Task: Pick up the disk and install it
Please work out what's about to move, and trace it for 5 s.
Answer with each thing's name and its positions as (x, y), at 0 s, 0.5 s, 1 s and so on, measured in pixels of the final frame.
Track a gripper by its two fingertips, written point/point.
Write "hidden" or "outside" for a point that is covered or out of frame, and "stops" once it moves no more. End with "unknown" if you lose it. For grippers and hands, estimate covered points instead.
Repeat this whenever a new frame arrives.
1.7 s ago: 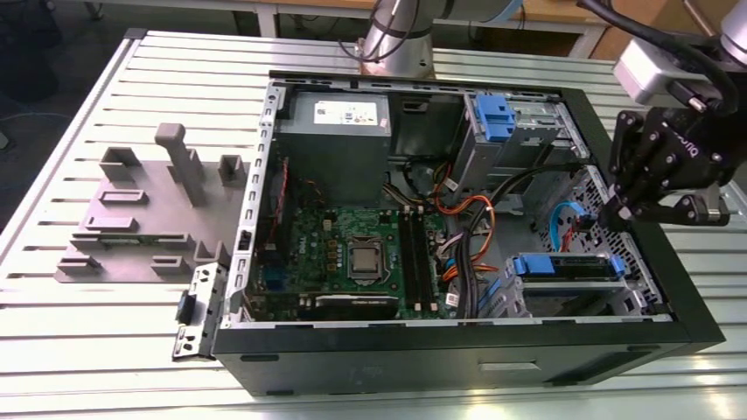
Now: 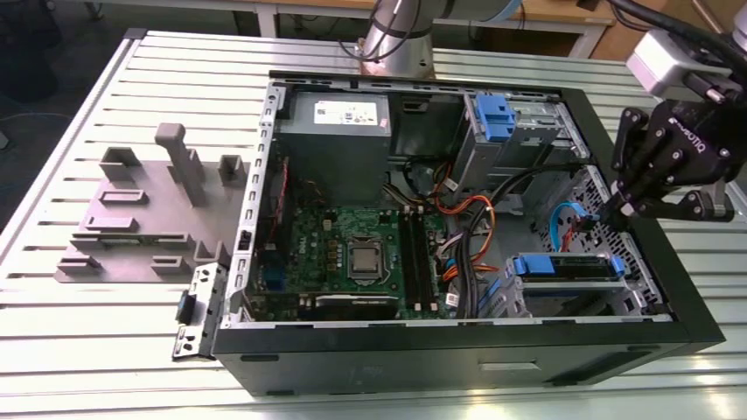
gripper: (609, 219)/(609, 219) (609, 218)/(609, 218) (609, 217)/(609, 218) (610, 216)/(610, 217) (612, 215)/(613, 216) (611, 208)/(620, 224) (611, 205)/(623, 226) stops

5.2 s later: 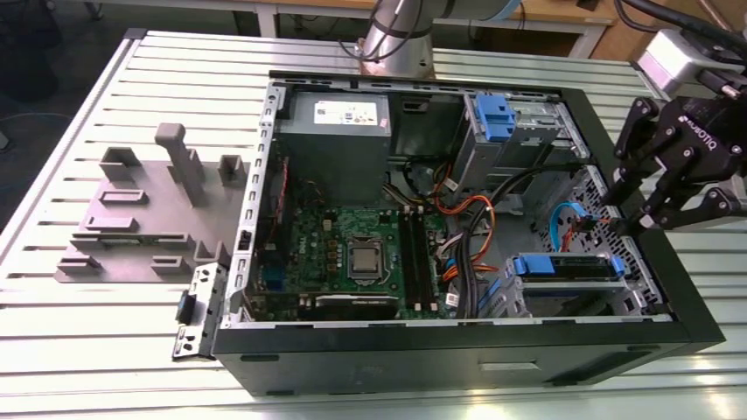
gripper: (611, 203)/(627, 231) (611, 207)/(628, 234) (608, 205)/(625, 232) (609, 207)/(626, 234) (612, 215)/(623, 231) stops

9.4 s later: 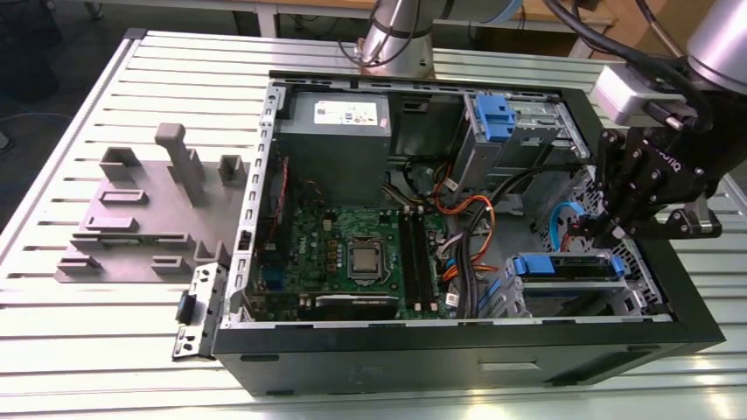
gripper: (600, 237)/(604, 243) (599, 243)/(603, 249) (595, 246)/(599, 252) (593, 247)/(596, 253) (590, 249)/(593, 255) (588, 250)/(592, 256) stops

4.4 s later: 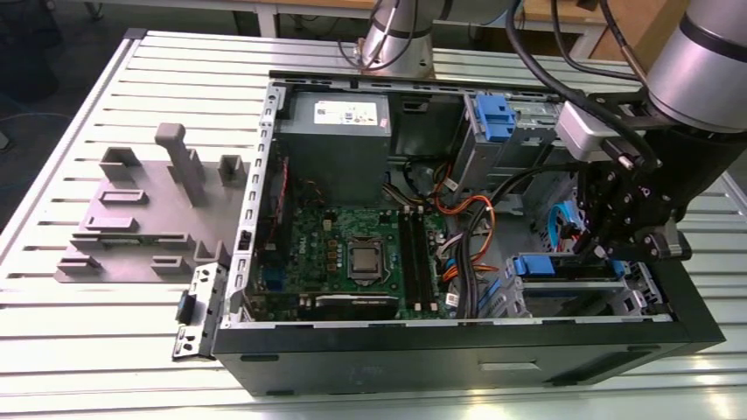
gripper: (585, 255)/(589, 261) (585, 255)/(588, 261) (584, 251)/(591, 263) (586, 248)/(593, 260) (589, 244)/(596, 256) (592, 246)/(595, 252) (592, 247)/(595, 252) (592, 247)/(595, 251) (592, 247)/(595, 251) (594, 245)/(597, 250) (598, 240)/(601, 245)

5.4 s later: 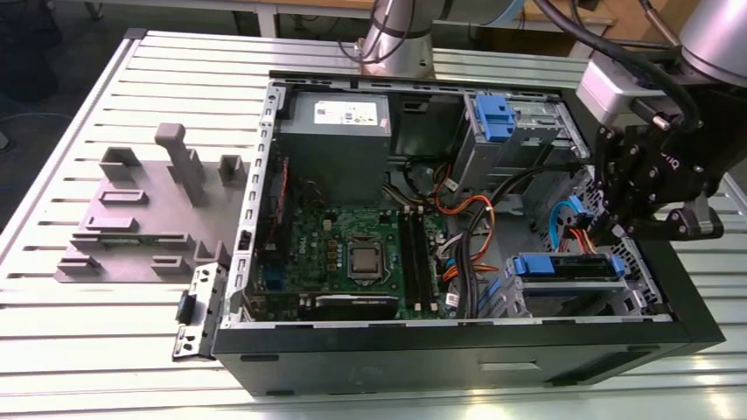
gripper: (601, 237)/(604, 242) (599, 236)/(602, 241) (593, 235)/(596, 240) (594, 233)/(597, 238) (593, 228)/(596, 233) (590, 222)/(593, 226) (587, 215)/(590, 219) (587, 211)/(589, 215) (588, 208)/(590, 213) (588, 208)/(590, 212) (584, 204)/(594, 218)

